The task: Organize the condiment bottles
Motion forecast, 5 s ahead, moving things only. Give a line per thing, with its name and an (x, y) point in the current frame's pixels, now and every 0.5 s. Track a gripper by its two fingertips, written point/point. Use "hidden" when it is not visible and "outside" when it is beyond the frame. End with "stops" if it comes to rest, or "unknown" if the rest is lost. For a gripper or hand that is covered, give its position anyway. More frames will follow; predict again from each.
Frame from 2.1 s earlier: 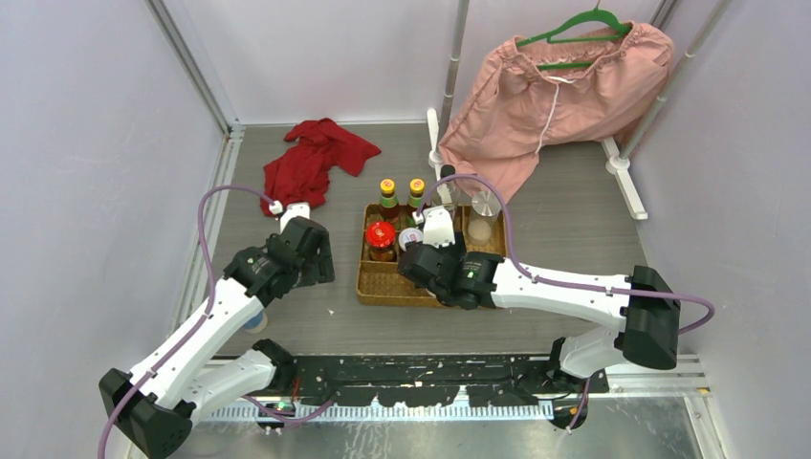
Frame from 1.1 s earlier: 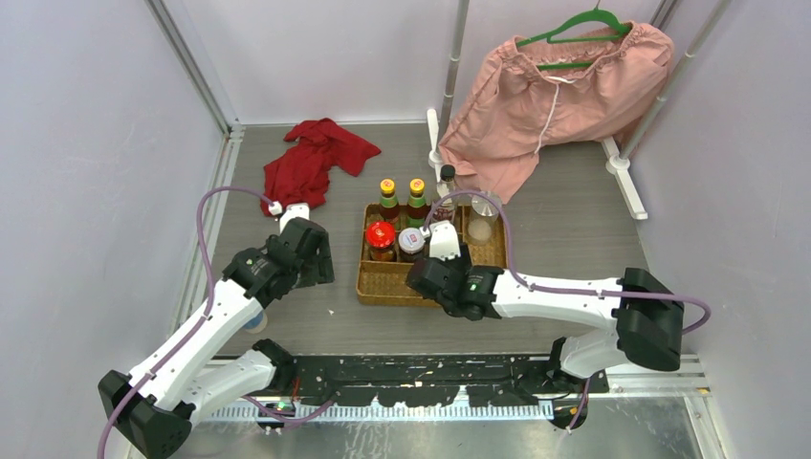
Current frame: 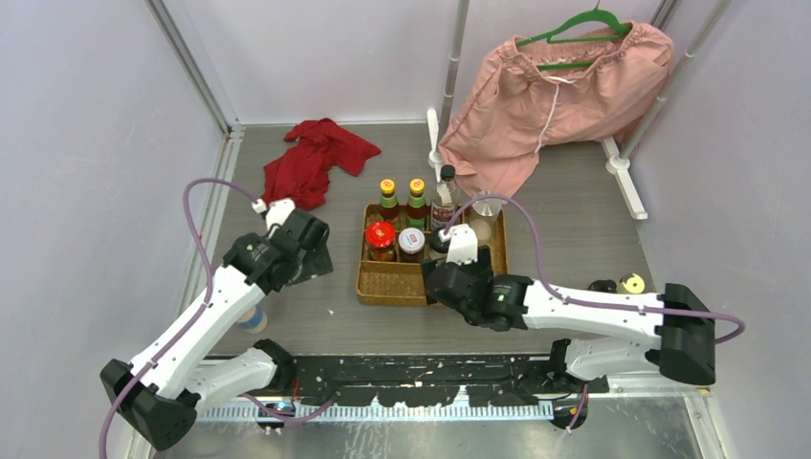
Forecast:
robot's left gripper: (280, 277)/(320, 265) (255, 297)/(281, 263) (225, 308)/(243, 268) (227, 332)/(245, 294) (226, 338)/(246, 303) (224, 333)/(243, 304) (229, 323)/(242, 306) (214, 327)/(237, 293) (211, 333)/(232, 298) (211, 330)/(231, 293) (210, 325)/(229, 290)
robot's right gripper: (431, 280)/(470, 271) (442, 265)/(483, 257) (444, 270)/(485, 261) (444, 273)/(484, 263) (452, 276)/(492, 265) (451, 277)/(491, 266) (449, 279)/(488, 268) (445, 283)/(483, 271) (446, 284)/(485, 272) (450, 289)/(488, 276) (451, 290)/(489, 277)

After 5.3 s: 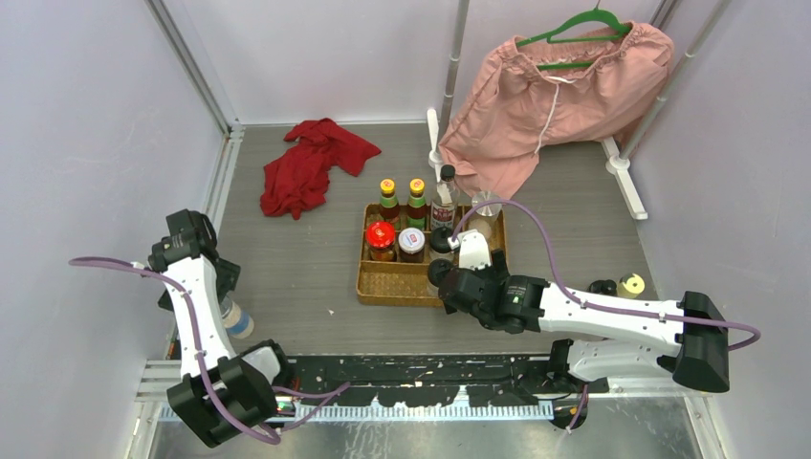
blue-label shaker with silver lid: (234, 318) (236, 317) (241, 302) (244, 282) (248, 258) (291, 242) (313, 238) (320, 239) (357, 257) (394, 267) (403, 269)
robot's left gripper: (212, 323)/(229, 291) (214, 318)/(227, 295) (223, 305)/(237, 284) (223, 285)/(239, 265) (232, 255)/(250, 240) (276, 233)/(298, 223) (297, 240)/(320, 234) (299, 222)/(324, 219) (342, 237)/(368, 242) (386, 254)/(412, 262) (394, 257)/(419, 265)
robot's right gripper: (451, 290)/(489, 278) (451, 291)/(489, 278) (451, 291)/(489, 278) (452, 286)/(491, 274) (456, 278)/(495, 268) (457, 276)/(497, 266) (457, 276)/(497, 266) (456, 270)/(497, 260) (483, 241)/(528, 240) (488, 243)/(532, 242) (491, 248)/(536, 247)

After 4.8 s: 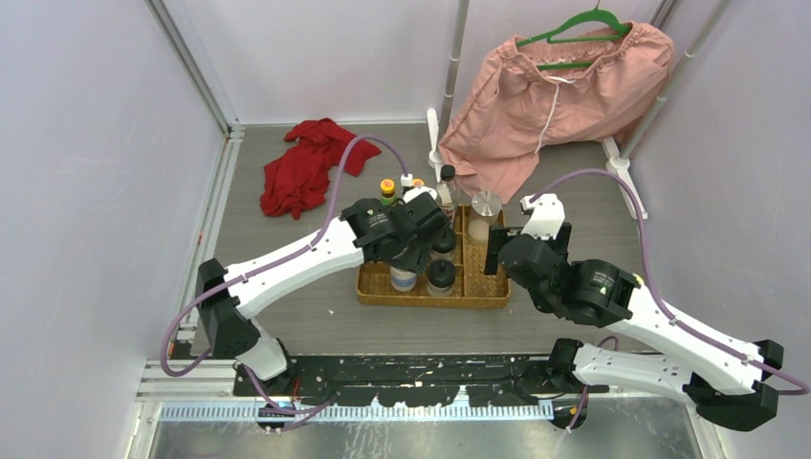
robot's left gripper: (393, 256)/(417, 264) (393, 259)/(417, 267) (393, 261)/(417, 268) (388, 259)/(425, 270) (370, 240)/(412, 251) (377, 248)/(416, 262) (371, 250)/(410, 264) (364, 251)/(404, 263) stops
robot's right gripper: (490, 248)/(535, 246) (492, 252)/(536, 251) (492, 254)/(535, 253) (489, 255)/(533, 254) (564, 236)/(606, 258) (585, 261)/(612, 296) (587, 293)/(609, 328) (585, 284)/(606, 318) (588, 279)/(608, 311) (595, 279)/(610, 308) (594, 276)/(608, 301)

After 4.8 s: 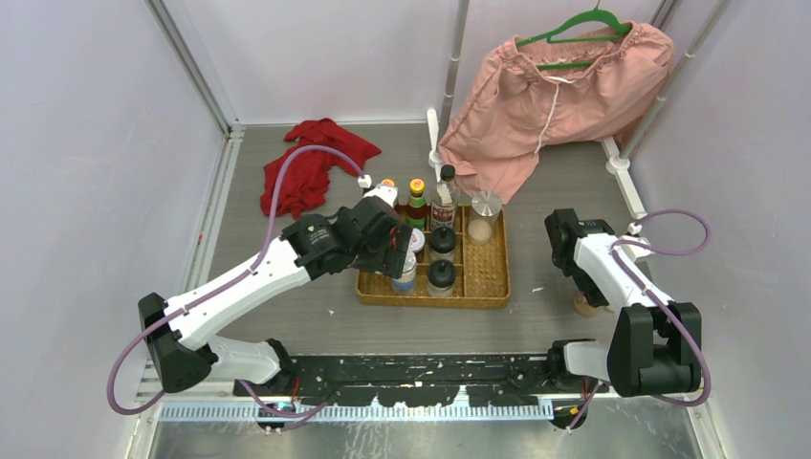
black-capped brown spice bottle: (593, 295) (580, 274) (558, 243) hidden hidden hidden hidden hidden (483, 256) stops
robot's right gripper: (596, 279)/(609, 303) (581, 259)/(600, 281) (566, 217)/(592, 235) (505, 220)/(537, 223) (485, 232)/(515, 232) (468, 237)/(497, 237) (467, 243)/(495, 243) (467, 247)/(501, 249) (493, 212)/(535, 227) (522, 207)/(559, 230) (605, 229)/(642, 256)

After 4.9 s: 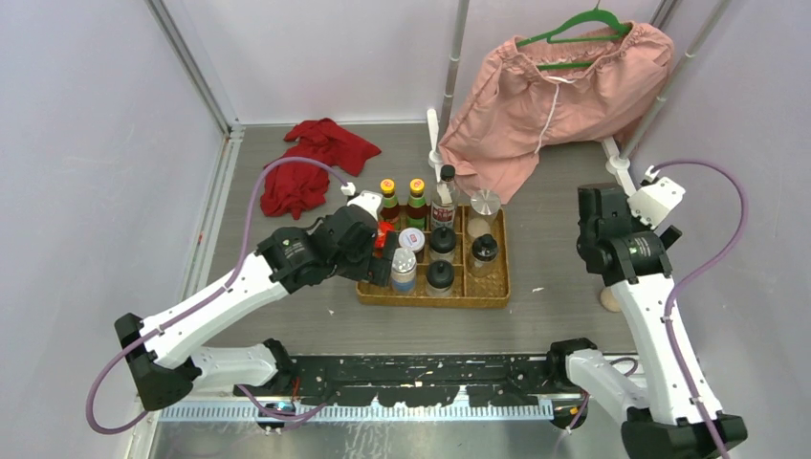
yellow-capped pale spice bottle: (621, 293) (621, 293) (620, 292) (618, 289) (616, 286) (605, 267) (576, 226) (525, 235) hidden hidden hidden
robot's right gripper: (605, 221)/(644, 250) (613, 254)/(643, 285) (615, 273)/(635, 306) (618, 274)/(637, 306) (629, 274)/(639, 291) (609, 264)/(621, 281) (578, 199)/(598, 213) (511, 215)/(535, 218) (486, 250)/(509, 249) (477, 258)/(499, 257) (476, 263)/(497, 263)

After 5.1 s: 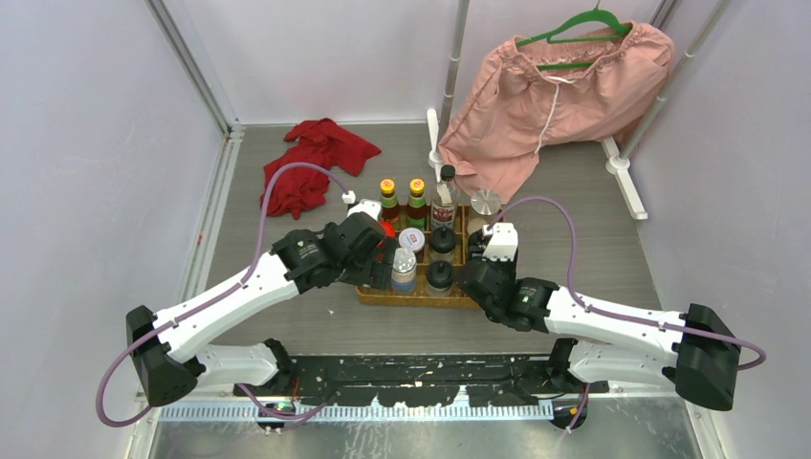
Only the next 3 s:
robot's left gripper: (346, 267)/(386, 277) (346, 267)/(386, 277) (346, 267)/(386, 277) (341, 258)/(382, 267) (296, 214)/(337, 211) (282, 223)/(322, 217) (292, 221)/(329, 218)
robot's right gripper: (474, 264)/(496, 265) (473, 270)/(494, 271) (469, 271)/(499, 272) (469, 261)/(508, 261) (530, 213)/(575, 221) (532, 214)/(571, 226) (536, 209)/(572, 222)

